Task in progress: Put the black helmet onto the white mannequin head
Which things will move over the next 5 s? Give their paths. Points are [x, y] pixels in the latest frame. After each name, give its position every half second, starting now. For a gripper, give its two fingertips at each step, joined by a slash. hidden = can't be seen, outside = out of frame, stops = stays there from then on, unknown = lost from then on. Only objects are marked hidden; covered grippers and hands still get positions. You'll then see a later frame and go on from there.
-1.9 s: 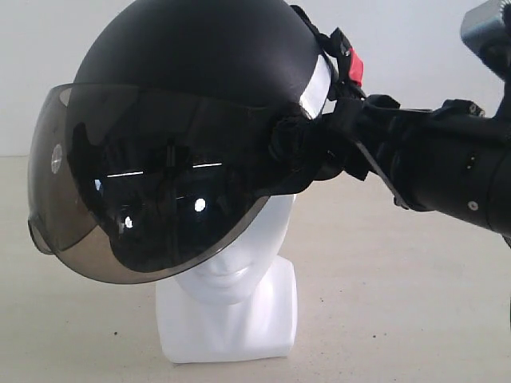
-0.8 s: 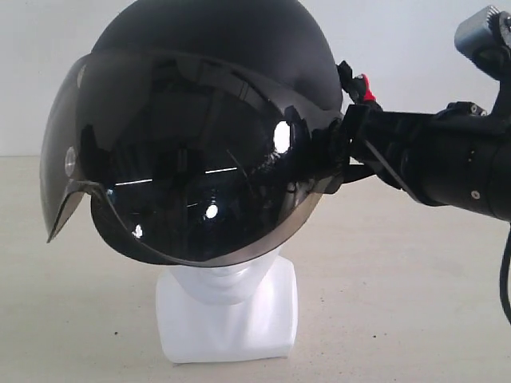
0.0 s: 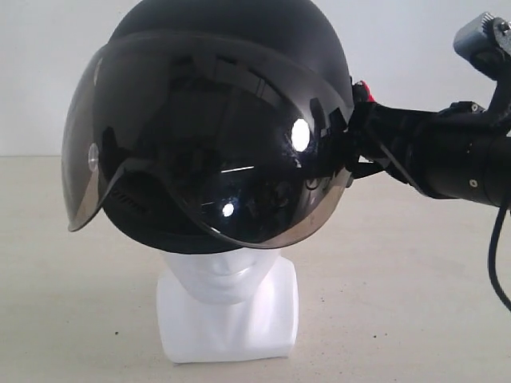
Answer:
robot's right gripper: [346, 125]/[347, 126] [347, 130]/[348, 130] [342, 114]/[344, 115] [340, 116]/[342, 117] [340, 116]/[341, 117] [340, 117]/[341, 118] [342, 114]/[347, 117] [340, 100]/[382, 115] [399, 9]/[438, 40] outside outside

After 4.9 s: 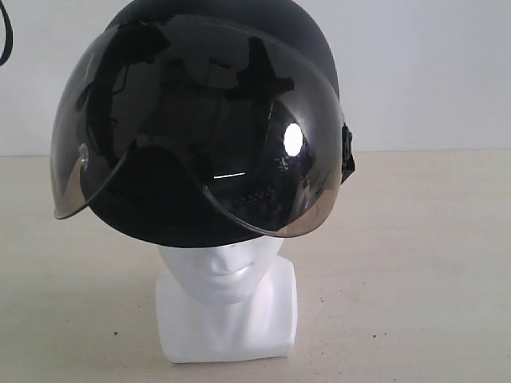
black helmet with tinted visor: [205, 118] [205, 118] [205, 118] [206, 123] [207, 129] [208, 132] [209, 135] [210, 139] [210, 145] stops
robot's right gripper: outside outside outside outside [87, 15]/[87, 15] [77, 44]/[77, 45] [82, 49]/[83, 49] [88, 73]/[88, 73] [125, 135]/[126, 135] [171, 70]/[172, 70] outside

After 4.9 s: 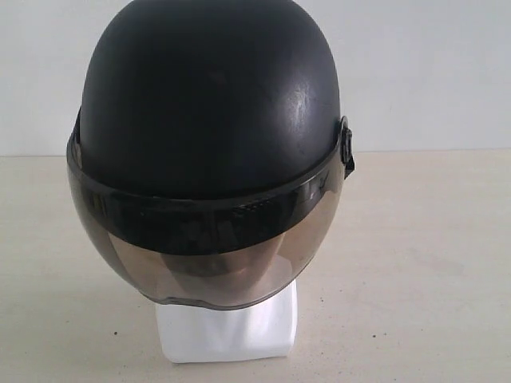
robot's right gripper: outside [486, 207]/[486, 207] [482, 214]/[482, 214] outside outside outside outside outside stops

